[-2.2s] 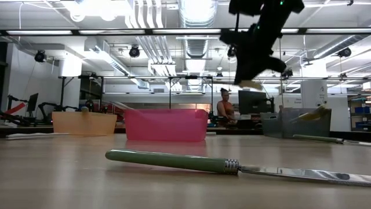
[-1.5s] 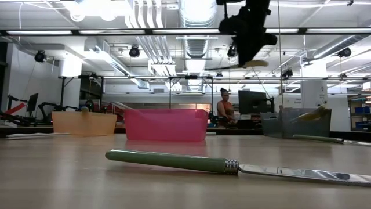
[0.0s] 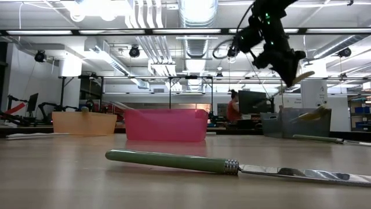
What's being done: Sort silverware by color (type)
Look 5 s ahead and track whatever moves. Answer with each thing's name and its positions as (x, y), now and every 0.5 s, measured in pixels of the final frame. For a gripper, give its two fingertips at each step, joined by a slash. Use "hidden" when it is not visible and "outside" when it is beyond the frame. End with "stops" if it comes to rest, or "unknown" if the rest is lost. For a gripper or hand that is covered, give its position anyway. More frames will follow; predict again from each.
yellow-handled knife: (293, 83) (308, 93) (311, 98) (309, 99) (307, 102) (307, 105) (312, 115) stops
robot's left gripper: outside outside outside outside outside outside outside (120, 1)/outside (121, 14)/(122, 5) (112, 43)/(114, 38) (55, 76)/(60, 75)
robot's right gripper: (292, 85)/(293, 85) (311, 94)/(312, 93) (309, 100)/(310, 99) (307, 102)/(309, 100) (307, 102)/(309, 101) (304, 103)/(307, 101) (294, 91)/(299, 89) (264, 44)/(268, 46) (245, 18)/(246, 22) (245, 26)/(244, 30) (246, 32)/(245, 36)

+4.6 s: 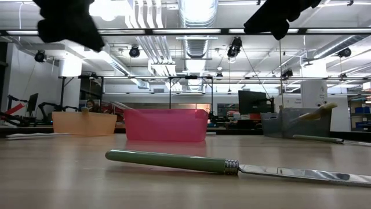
robot's left gripper: (100, 50)/(103, 46) (53, 80)/(57, 79) (53, 91)/(58, 91) (52, 112)/(57, 113) (49, 120)/(54, 121) (47, 125)/(51, 126) (38, 132)/(43, 135) (36, 132)/(44, 136) (41, 132)/(50, 136) (42, 134)/(50, 137) (46, 135)/(48, 136)

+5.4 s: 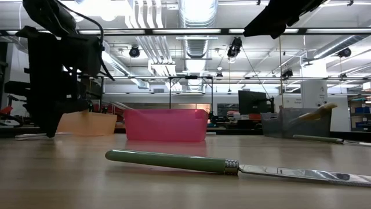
white-handled knife: (45, 135) (83, 121) (73, 137) (73, 137) (73, 137) (73, 137) (73, 137) (72, 136) (77, 104) (99, 38) hidden
robot's left gripper: (50, 134)/(51, 135) (74, 101)/(74, 101) (89, 71)/(89, 71) (83, 99)/(83, 99) (69, 124)/(79, 122) (76, 128)/(86, 130) (76, 138)/(85, 140) (79, 139)/(80, 139) (84, 108)/(85, 108) (110, 41)/(111, 40) outside
robot's right gripper: (245, 31)/(244, 34) (245, 31)/(244, 34) (243, 28)/(242, 32) (244, 29)/(243, 32) (244, 29)/(243, 32) (244, 30)/(243, 33) (244, 30)/(243, 33) (244, 30)/(243, 33) (245, 31)/(243, 34) (239, 38)/(238, 40) (226, 17)/(223, 21)

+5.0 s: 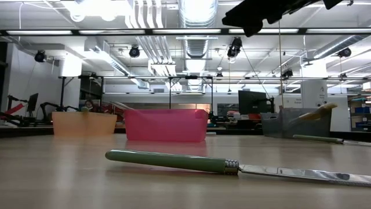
white-handled knife: hidden hidden hidden hidden (131, 4) (141, 26) (119, 57) (131, 73) (134, 85) (141, 90) (140, 96)
robot's left gripper: outside outside outside outside outside (145, 28)/(145, 28) (129, 64)/(129, 64) (141, 78)/(141, 78) (142, 91)/(142, 91) (147, 98)/(147, 98) (149, 97)/(149, 98)
robot's right gripper: (226, 17)/(223, 21) outside outside outside outside (240, 27)/(236, 32) (253, 45)/(247, 46) (252, 54)/(247, 54) stops

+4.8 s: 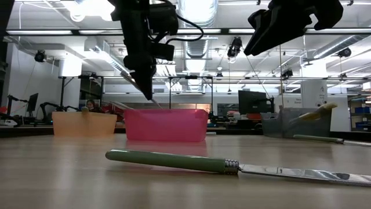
white-handled knife: (143, 91) (136, 102) (133, 107) (133, 107) (133, 107) (133, 107) (133, 107) (133, 107) (136, 111) stops
robot's left gripper: (149, 97)/(149, 98) (149, 96)/(149, 96) (149, 51)/(148, 51) outside (107, 17)/(106, 17) (100, 20)/(101, 20) (92, 38)/(93, 38) (94, 30)/(95, 30) (94, 31)/(95, 31) (95, 30)/(95, 30) (97, 26)/(98, 26)
robot's right gripper: (252, 53)/(246, 53) (251, 52)/(246, 53) (244, 56)/(242, 60) (204, 52)/(205, 58) (160, 46)/(164, 50) (138, 60)/(143, 62) (120, 77)/(123, 78) (113, 90)/(113, 90) (119, 92)/(119, 92) (136, 66)/(136, 66) (172, 51)/(173, 52)

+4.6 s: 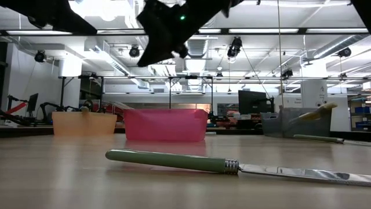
robot's left gripper: (95, 32)/(96, 31) (99, 18)/(99, 18) (108, 18)/(109, 17) (101, 50)/(101, 49) (58, 65)/(56, 62) (43, 8)/(39, 3) (107, 20)/(105, 15) (131, 26)/(131, 20) (190, 49)/(192, 44) (190, 68)/(191, 62) (216, 110)/(223, 109)
robot's right gripper: (142, 64)/(142, 64) (182, 45)/(182, 45) (219, 32)/(219, 33) (230, 37)/(230, 38) (230, 38)/(230, 39) (238, 63)/(238, 63) (249, 26)/(249, 26) outside outside outside outside

